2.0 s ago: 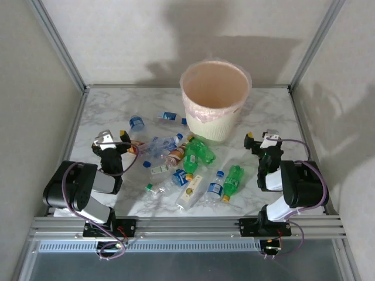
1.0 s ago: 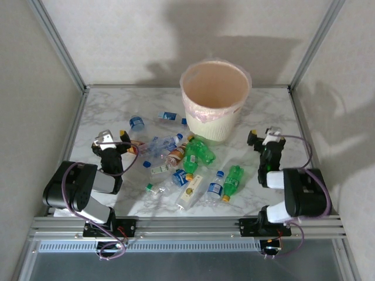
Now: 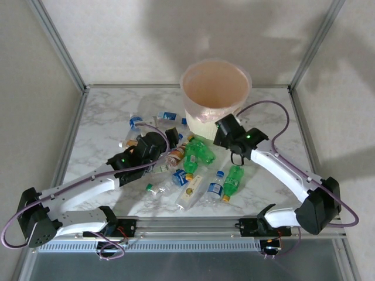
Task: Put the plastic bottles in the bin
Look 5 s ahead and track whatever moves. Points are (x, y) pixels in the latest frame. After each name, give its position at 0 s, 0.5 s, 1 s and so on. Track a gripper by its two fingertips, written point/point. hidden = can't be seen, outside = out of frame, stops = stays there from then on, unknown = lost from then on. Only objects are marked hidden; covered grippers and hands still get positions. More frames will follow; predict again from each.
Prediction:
green bottle with yellow cap: (232, 182) (232, 182) (232, 182) (234, 183) (235, 183) (236, 178) (238, 150) (238, 102) (233, 83) (225, 88) hidden
robot's left gripper: (153, 132)/(172, 129) (152, 133)/(170, 129) (151, 134)/(167, 130) (154, 136)/(170, 132) (154, 135)/(169, 130) (153, 135)/(168, 130) (153, 135)/(167, 130) (151, 134)/(165, 128) (150, 134)/(164, 129) (149, 136)/(163, 130) (137, 132)/(152, 124)
robot's right gripper: (222, 138)/(242, 144) (213, 159)/(232, 164) (227, 172)/(245, 177) (228, 178)/(244, 184) (229, 180)/(241, 185) (233, 179)/(244, 183) (234, 141)/(245, 147) (233, 91)/(246, 97) (231, 71)/(243, 77) (222, 71)/(238, 77) (219, 74)/(237, 80)

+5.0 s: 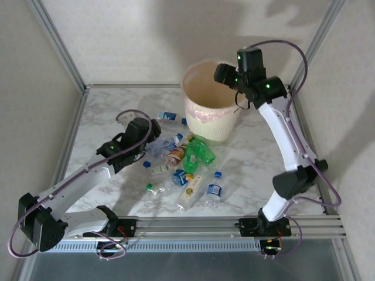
clear bottle with blue label and white cap: (137, 125) (137, 125) (137, 125) (137, 125) (137, 125) (137, 125) (136, 120) (134, 106) (132, 91) (164, 83) (196, 74)
robot's left gripper: (137, 132)/(153, 124) (128, 129)/(141, 119) (126, 124)/(139, 115) (125, 123)/(139, 115) (128, 127)/(141, 119) (130, 128)/(140, 122) (129, 123)/(139, 117) (123, 104)/(133, 96) (128, 89)/(137, 79) (160, 62)/(169, 53) (197, 65)/(207, 58)
robot's right gripper: (220, 73)/(237, 79) (187, 107)/(206, 105) (178, 124)/(196, 122) (176, 129)/(195, 127) (177, 128)/(196, 126) (176, 128)/(195, 127) (176, 128)/(195, 126) (179, 124)/(198, 123) (180, 123)/(199, 122) (190, 130)/(209, 129) (212, 156)/(231, 157)

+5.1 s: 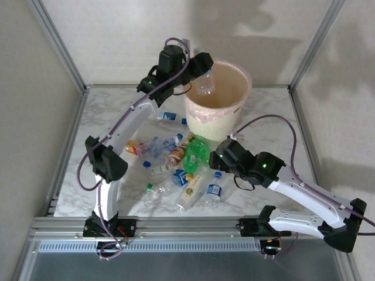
clear bottle with blue label and white cap: (203, 73) (206, 82) (226, 105) hidden hidden hidden hidden hidden hidden hidden hidden
robot's left gripper: (201, 66)/(211, 60) (204, 77)/(216, 71) (202, 75)/(217, 69) (172, 63)/(189, 58) (160, 84)/(178, 80) (148, 88)/(165, 82) (149, 91)/(165, 86) (151, 94)/(166, 89) stops
robot's right gripper: (214, 158)/(233, 160) (224, 165)/(243, 170) (224, 166)/(243, 171) (217, 179)/(234, 183) (211, 184)/(228, 187) (208, 188)/(225, 191) (208, 190)/(224, 193) (209, 192)/(223, 195) (210, 191)/(223, 193) (207, 183)/(222, 185) (207, 188)/(222, 190)

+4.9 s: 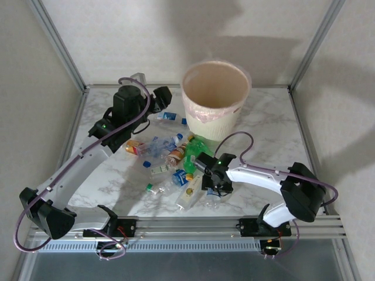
clear bottle with blue label and blue cap: (214, 191) (215, 191) (216, 181) (214, 148) (220, 100) (231, 77) (227, 102) hidden hidden hidden hidden
robot's left gripper: (151, 96)/(167, 90) (150, 99)/(166, 93) (152, 96)/(167, 90) (151, 94)/(167, 87) (150, 94)/(165, 87) (146, 100)/(161, 93) (143, 113)/(158, 105) (141, 120)/(156, 113) (145, 126)/(159, 120) stops
robot's right gripper: (208, 188)/(223, 190) (208, 191)/(220, 192) (209, 179)/(220, 181) (205, 148)/(217, 149) (209, 87)/(221, 90) (222, 60)/(233, 65) (214, 64)/(231, 70) (189, 106)/(207, 104) (192, 150)/(209, 149) (187, 157)/(202, 159) (183, 157)/(198, 160)

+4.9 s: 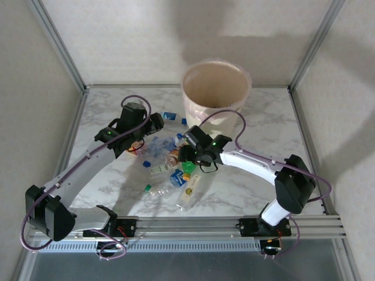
green bottle with yellow cap: (190, 160) (190, 160) (191, 161) (193, 160) (197, 116) (210, 80) (217, 73) (210, 94) (207, 102) stops
robot's left gripper: (144, 126)/(159, 119) (144, 126)/(158, 120) (144, 126)/(158, 120) (143, 126)/(158, 120) (143, 126)/(158, 120) (144, 125)/(158, 119) (143, 125)/(158, 119) (142, 124)/(158, 119) (170, 132)/(187, 133) (191, 167)/(206, 177) (190, 176)/(206, 187)
robot's right gripper: (183, 158)/(198, 160) (183, 157)/(197, 160) (183, 159)/(197, 162) (186, 160)/(198, 162) (181, 129)/(194, 130) (207, 71)/(219, 75) (210, 69)/(225, 75) (209, 73)/(225, 79) (230, 104)/(248, 109) (242, 126)/(260, 134) (246, 133)/(264, 142)

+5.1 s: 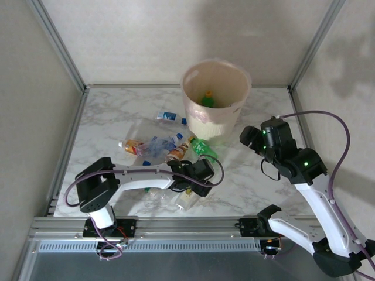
clear square bottle with cream label: (191, 190) (192, 190) (195, 188) (201, 178) (207, 148) (212, 89) (222, 74) (225, 91) (219, 106) stops
robot's left gripper: (191, 175)/(206, 187) (195, 175)/(208, 184) (199, 176)/(208, 182) (210, 164)/(220, 170) (213, 138)/(224, 143) (203, 72)/(215, 71) (215, 55)/(226, 51) (214, 66)/(232, 60) (194, 62)/(216, 55) (126, 89)/(143, 78) (142, 103)/(155, 93)
robot's right gripper: (246, 134)/(264, 143) (249, 136)/(266, 146) (248, 138)/(265, 148) (248, 134)/(265, 144) (252, 128)/(268, 139) (249, 125)/(265, 136) (242, 134)/(257, 143) (239, 135)/(255, 142) (233, 127)/(249, 133) (224, 135)/(240, 138) (214, 145)/(230, 147)

